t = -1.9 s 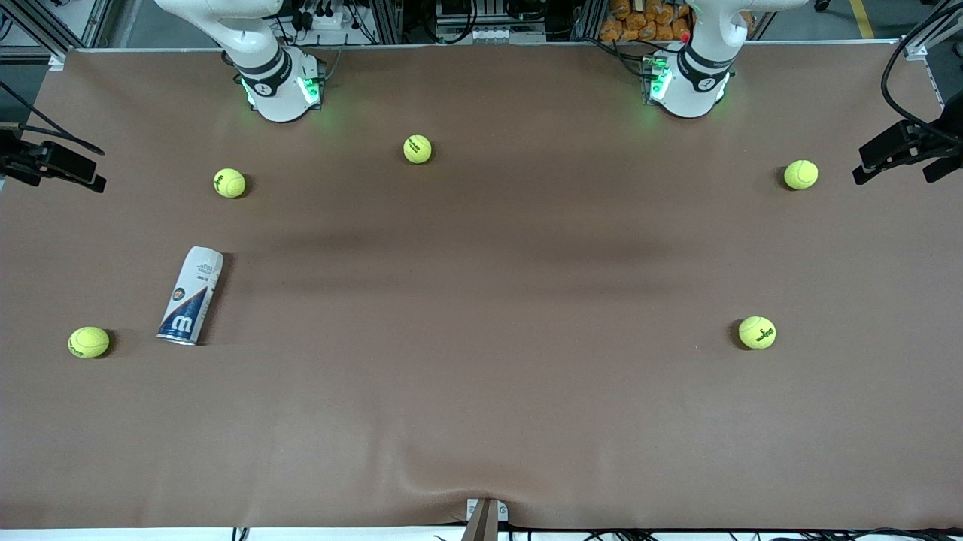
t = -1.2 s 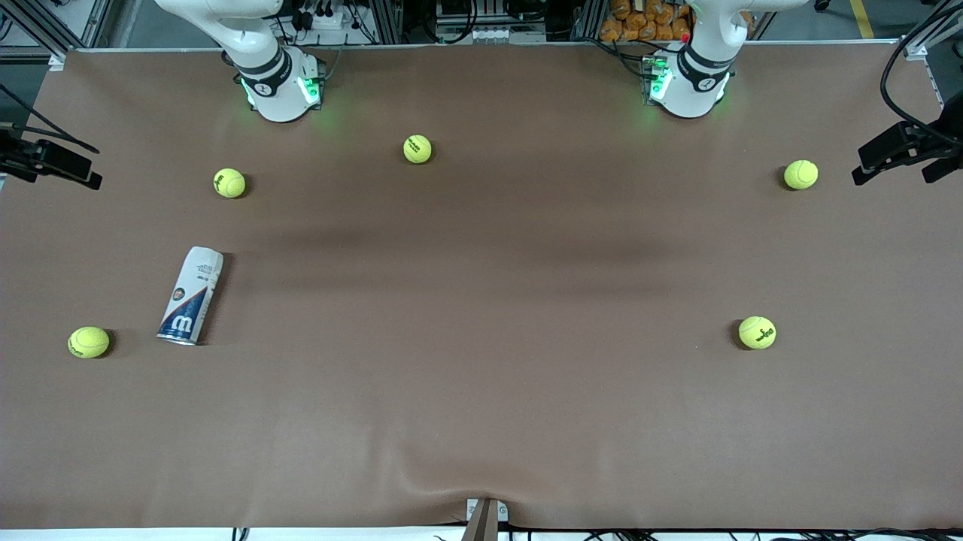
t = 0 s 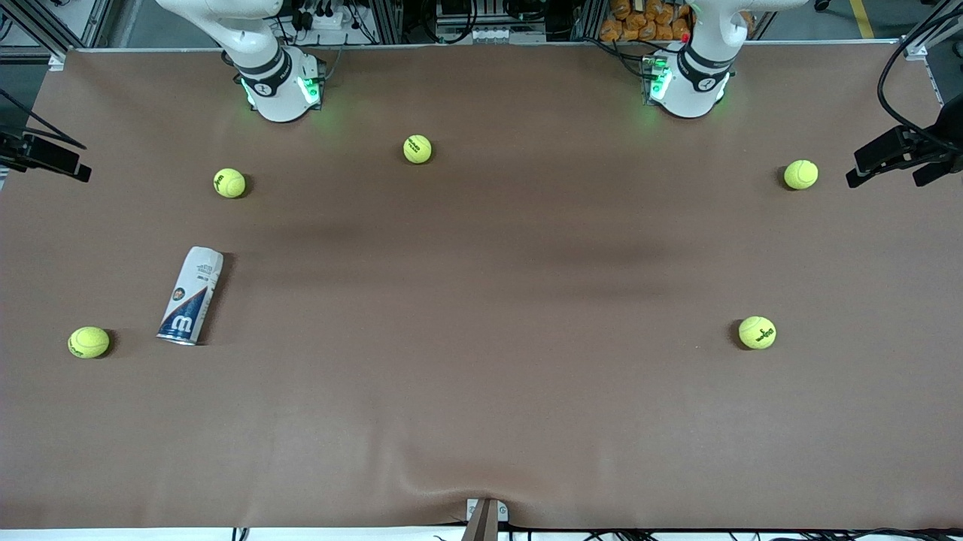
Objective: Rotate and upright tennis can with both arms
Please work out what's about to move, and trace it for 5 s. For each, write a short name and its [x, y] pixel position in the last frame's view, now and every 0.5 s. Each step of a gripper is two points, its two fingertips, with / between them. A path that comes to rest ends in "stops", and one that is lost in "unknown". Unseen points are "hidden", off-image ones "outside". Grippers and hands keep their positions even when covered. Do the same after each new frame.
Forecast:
white and blue tennis can: [191, 296] [191, 296] [191, 296] [191, 296] [191, 296] [191, 296] [192, 296] [196, 297] [223, 307] [320, 317] [410, 299]
robot's right gripper: [29, 166]/[87, 175] [30, 166]/[88, 174] [97, 186]/[153, 184] [157, 193]/[210, 189] [156, 281]/[200, 285] [134, 314]/[175, 315] [173, 304]/[209, 303] [185, 300]/[215, 297] [196, 314]/[219, 300] [315, 333]/[334, 306] [411, 317]/[416, 287]

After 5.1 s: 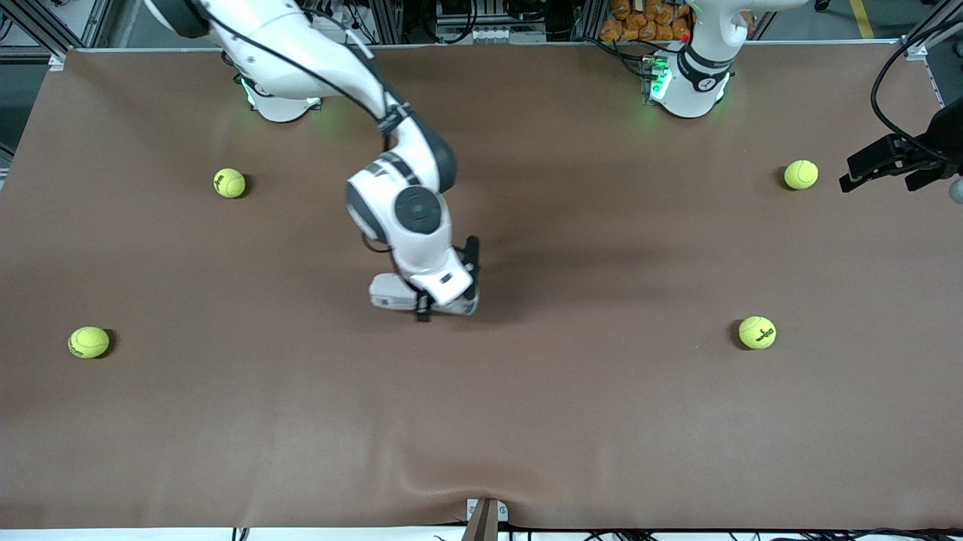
white and blue tennis can: [424, 296] [459, 283] [465, 286] [466, 283] [466, 278] [466, 274] [466, 270] [466, 261] stops
robot's left gripper: [845, 187]/[905, 185] [844, 187]/[905, 185] [841, 190]/[902, 188] [824, 193]/[878, 194] [787, 210]/[828, 213] [744, 236]/[779, 243] [698, 256]/[722, 267] [647, 249]/[664, 261] [619, 244]/[628, 257] [584, 254]/[586, 266] [567, 257]/[569, 264]
robot's right gripper: [424, 312]/[427, 282] [466, 296]/[465, 269] [474, 302]/[471, 267] [483, 289]/[484, 251] [402, 287]/[429, 251] [334, 306]/[382, 287] [274, 347]/[328, 337] [202, 343]/[258, 341] [32, 233]/[100, 242] [2, 200]/[69, 204] [57, 200]/[120, 202]

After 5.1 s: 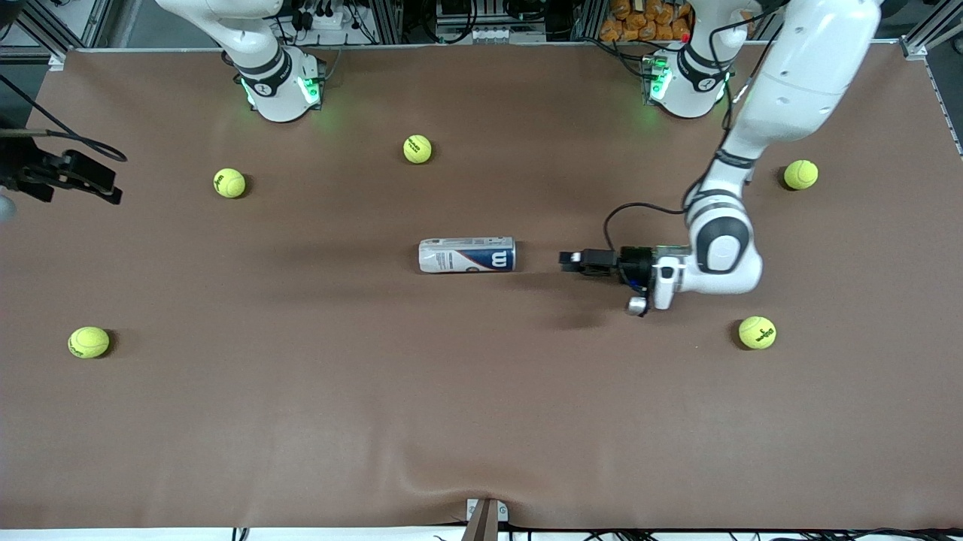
white and blue tennis can: [466, 255] [466, 255] [466, 255] [466, 255] [466, 255] [462, 262] [473, 278] [486, 280] [490, 266] [489, 252] [487, 240]
robot's left gripper: [560, 258]/[562, 265] [521, 257]/[527, 262] [518, 258]/[523, 260] [508, 255]/[514, 256] [499, 255]/[502, 255] [497, 260]/[498, 261] [503, 276]/[504, 276] [506, 281]/[507, 281] [486, 262]/[488, 261] [490, 237]/[492, 236] [475, 220]/[478, 219]
robot's right gripper: [54, 197]/[118, 199] outside/[66, 190] outside/[54, 195] outside/[64, 189] [13, 180]/[74, 186] [16, 172]/[76, 179] stops

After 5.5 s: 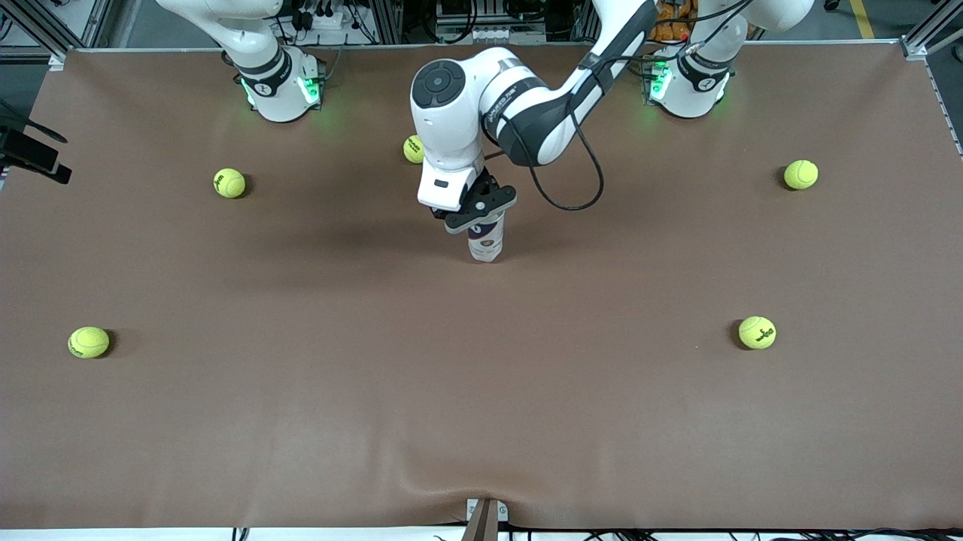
robot's left gripper: [468, 219]/[470, 218] [466, 223]/[468, 222] [452, 230]/[477, 217] [436, 228]/[477, 208] [479, 242]/[523, 220] [549, 287]/[593, 262] [617, 321]/[660, 293] [694, 337]/[738, 312] [773, 309]/[827, 289] [787, 242]/[843, 226] [821, 224]/[880, 210]

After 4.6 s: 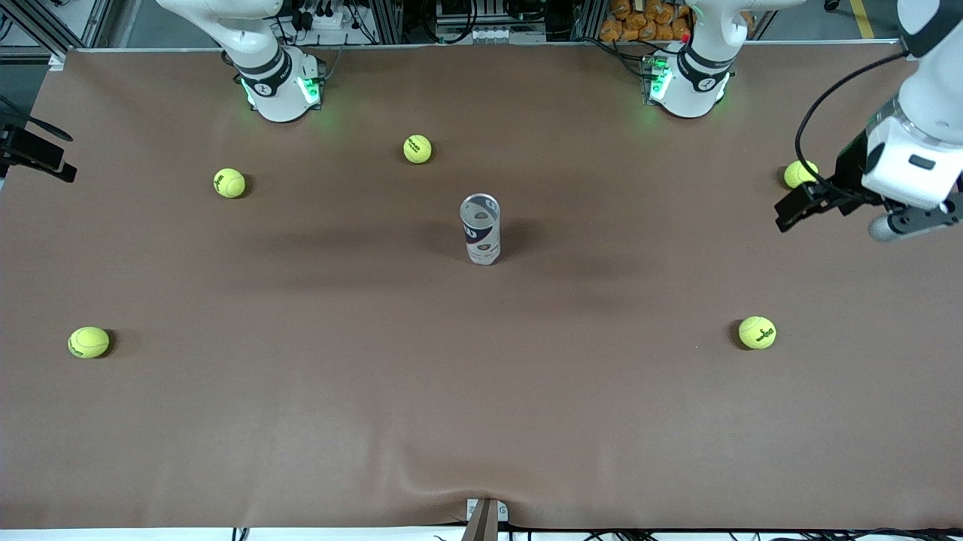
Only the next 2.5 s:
robot's left gripper: [783, 228]/[839, 212] [839, 226]/[899, 213] [842, 227]/[905, 218] [841, 224]/[906, 222] [835, 222]/[899, 221] [821, 210]/[884, 209]

